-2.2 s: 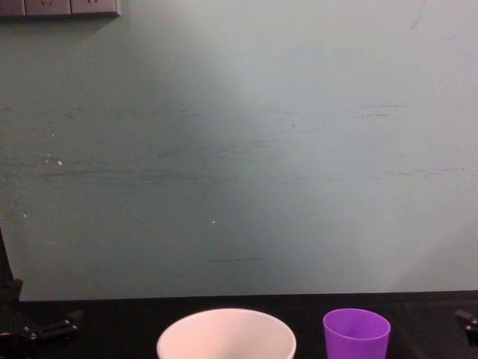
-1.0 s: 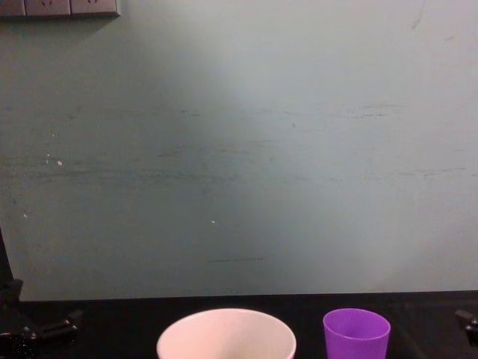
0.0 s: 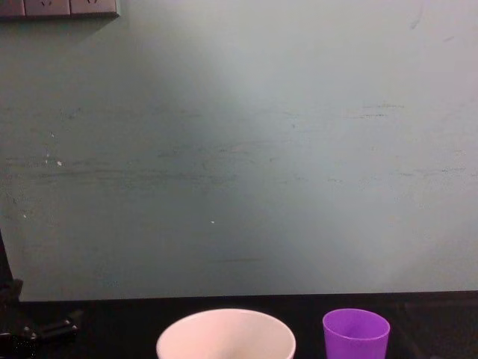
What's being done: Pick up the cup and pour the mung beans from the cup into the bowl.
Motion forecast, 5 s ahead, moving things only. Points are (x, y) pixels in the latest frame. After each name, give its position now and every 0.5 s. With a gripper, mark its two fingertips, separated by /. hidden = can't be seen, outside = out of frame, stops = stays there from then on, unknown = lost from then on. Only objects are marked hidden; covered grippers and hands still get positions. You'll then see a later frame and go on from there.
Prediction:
purple plastic cup: (356, 353) (356, 353) (356, 353) (356, 352) (358, 340) (364, 314) (371, 288) stops
right gripper: outside (362, 358)/(423, 347) (336, 358)/(395, 340) (323, 353)/(379, 333) (323, 336)/(377, 318) (329, 307)/(384, 291) (335, 278)/(390, 264) stops

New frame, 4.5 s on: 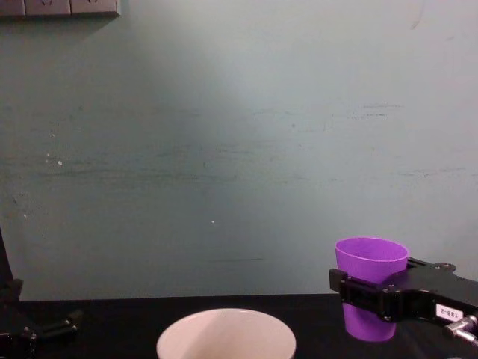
purple plastic cup: (371, 289) (371, 289) (371, 289) (371, 289) (371, 289) (371, 289) (369, 287) (344, 276) (313, 267) (299, 270) (285, 273)
right gripper: (334, 279)/(390, 265) (334, 279)/(390, 265) (334, 279)/(390, 265) (334, 279)/(390, 265) (334, 279)/(390, 265) (334, 279)/(390, 265) (332, 280)/(388, 261) (311, 285)/(358, 246) (286, 289)/(319, 237) (272, 292)/(291, 238) (258, 295)/(263, 240)

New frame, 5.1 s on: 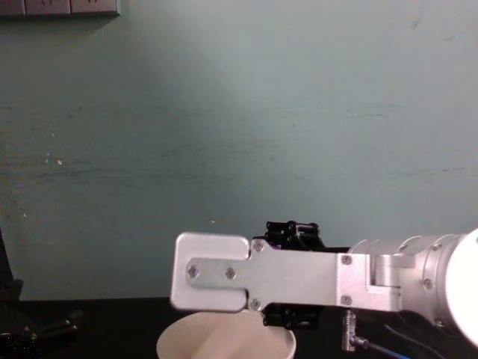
purple plastic cup: (282, 274) (270, 279) (263, 282) (260, 283) (261, 284) (260, 285) (259, 284) (259, 284) (256, 282) (248, 278) (238, 273)
mung beans: hidden hidden hidden (245, 307) (246, 308) (244, 312) (239, 319) (239, 321) (244, 315) hidden hidden
right gripper: (255, 296)/(258, 240) (255, 302)/(250, 246) (254, 305)/(243, 252) (253, 307)/(238, 255) (254, 308)/(239, 255) (255, 309)/(237, 257) (254, 310)/(235, 259) (253, 309)/(234, 258) (251, 306)/(230, 257) (247, 298)/(216, 259) (243, 289)/(199, 261)

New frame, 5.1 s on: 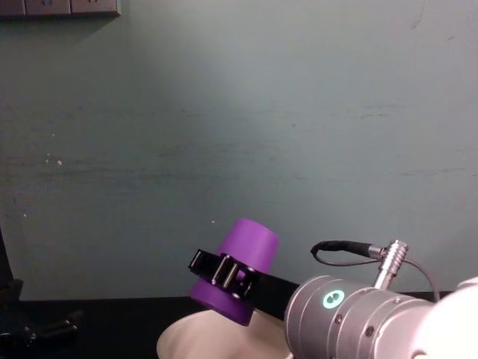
purple plastic cup: (236, 272) (239, 270) (256, 250) (295, 230) (330, 236) (344, 234) (353, 246) (354, 279) (356, 312) (357, 342) (360, 354)
right gripper: (243, 287)/(196, 262) (246, 283)/(198, 262) (254, 269)/(222, 229) (277, 253)/(283, 196) (298, 253)/(339, 204) (309, 244)/(357, 205) (316, 250)/(368, 218) (319, 280)/(373, 252) (322, 309)/(377, 286) (319, 330)/(373, 308) (319, 324)/(375, 302)

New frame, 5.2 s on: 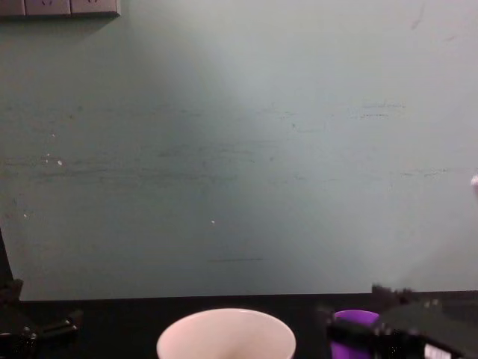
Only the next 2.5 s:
right gripper: (321, 316)/(378, 294) (386, 227)/(452, 214) (426, 274)/(477, 261) (429, 304)/(477, 288) stops

